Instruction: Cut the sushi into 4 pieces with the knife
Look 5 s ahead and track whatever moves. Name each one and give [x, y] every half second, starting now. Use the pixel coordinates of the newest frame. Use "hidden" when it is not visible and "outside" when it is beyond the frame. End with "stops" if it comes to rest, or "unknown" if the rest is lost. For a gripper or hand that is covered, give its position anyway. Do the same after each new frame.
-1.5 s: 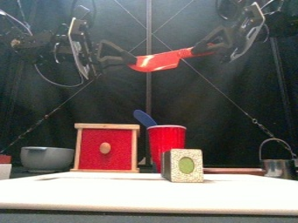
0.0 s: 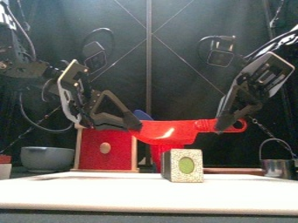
red plastic knife: [181, 130] [183, 139] [183, 137] [185, 155] [186, 160] [182, 144] [187, 129] [188, 149] [189, 160] [185, 153] [186, 133]
robot's left gripper: [122, 118] [124, 129] [124, 123] [121, 154] [123, 155] [127, 123] [125, 115] [125, 130] [119, 161] [126, 146] [127, 105]
robot's right gripper: [227, 114] [229, 126] [227, 119] [231, 142] [224, 149] [224, 116] [230, 108] [232, 124] [235, 148] [226, 143] [230, 103]

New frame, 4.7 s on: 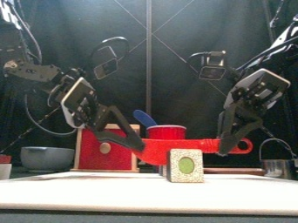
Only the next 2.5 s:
red plastic knife: [183, 150] [188, 123] [194, 134] [190, 159] [194, 160] [197, 162]
toy sushi roll: [182, 165] [182, 165] [183, 166] [183, 165] [186, 165] [189, 166]
robot's left gripper: [127, 132] [126, 106] [125, 123] [120, 152] [118, 168] [120, 148]
robot's right gripper: [224, 130] [234, 99] [239, 116] [240, 135] [239, 149] [247, 138]

